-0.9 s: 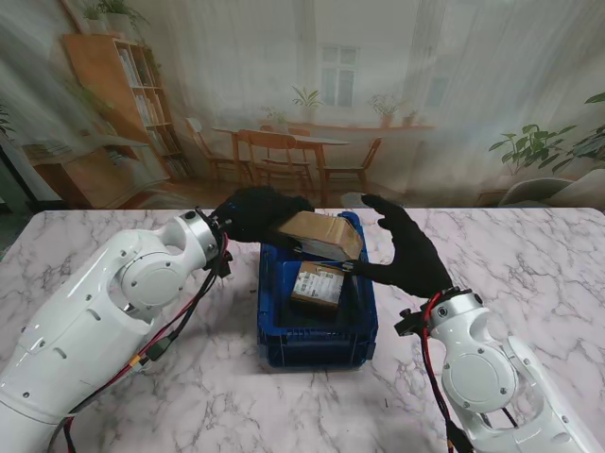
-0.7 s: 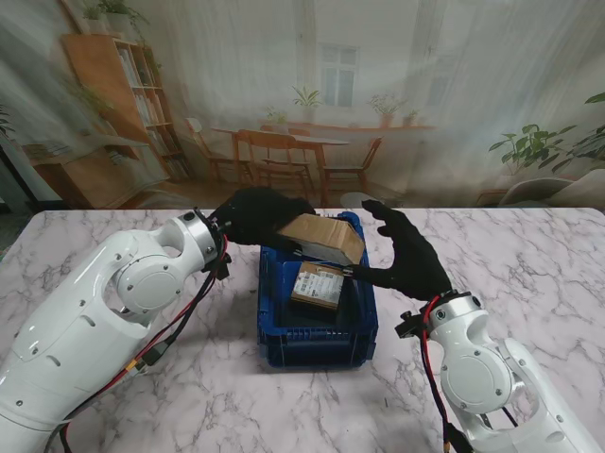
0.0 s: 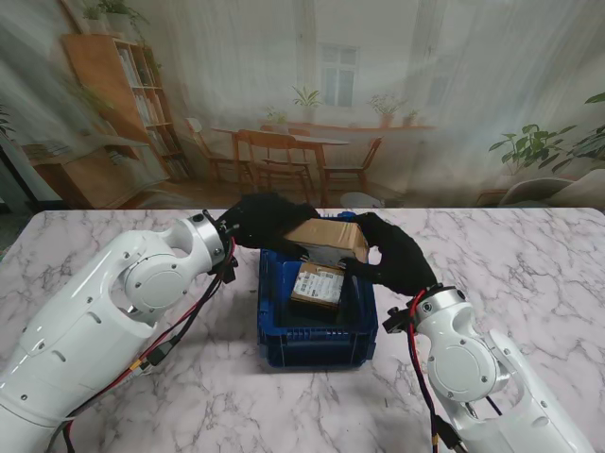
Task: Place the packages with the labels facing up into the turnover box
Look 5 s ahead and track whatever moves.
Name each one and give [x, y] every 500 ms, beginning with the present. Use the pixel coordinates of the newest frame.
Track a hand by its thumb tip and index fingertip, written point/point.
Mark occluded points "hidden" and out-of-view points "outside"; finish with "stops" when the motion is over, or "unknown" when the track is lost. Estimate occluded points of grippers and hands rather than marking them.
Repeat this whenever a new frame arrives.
cardboard package with white label: [326, 243] [326, 243] [329, 233] [338, 226] [336, 226] [328, 233] [328, 235] [327, 240] [326, 242] [325, 252] [328, 274]
left hand: [307, 257]/[319, 215] [308, 259]/[319, 217] [312, 237]/[324, 200] [312, 253]/[326, 186] [313, 264]/[331, 185] [319, 258]/[333, 184] [319, 260]/[332, 196] [313, 262]/[329, 203] [310, 267]/[325, 207] [311, 279]/[325, 218] [312, 299]/[326, 240]
right hand: [339, 262]/[348, 219] [337, 264]/[357, 221] [339, 255]/[362, 213] [346, 241]/[376, 210] [343, 236]/[376, 211] [333, 242]/[368, 216] [332, 244]/[365, 218] [335, 242]/[364, 217] [344, 230]/[366, 208] [377, 233]/[404, 205] [418, 247]/[449, 218]

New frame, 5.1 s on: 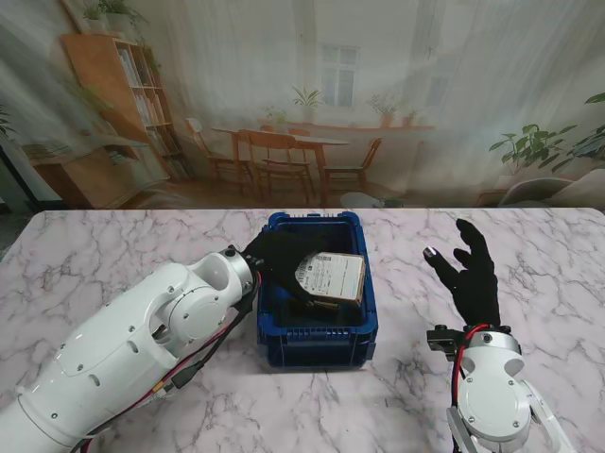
cardboard package with white label: [329, 278] [326, 289] [324, 296] [325, 295] [323, 300] [315, 319] stops
left hand: [312, 303]/[326, 244] [309, 317]/[323, 256] [307, 325]/[320, 265] [313, 320]/[319, 266] [315, 314]/[324, 264] [314, 312]/[326, 257] [305, 291]/[313, 241] [272, 249]/[268, 210] [240, 239]/[232, 206] [237, 256]/[231, 233] [235, 255]/[229, 234]
right hand: [425, 250]/[458, 221] [429, 253]/[460, 225] [429, 255]/[461, 228] [430, 254]/[461, 228] [430, 254]/[462, 229] [428, 256]/[461, 229] [425, 256]/[455, 229] [408, 254]/[421, 228] [386, 254]/[386, 231] [383, 257]/[381, 237] [383, 252]/[381, 234]

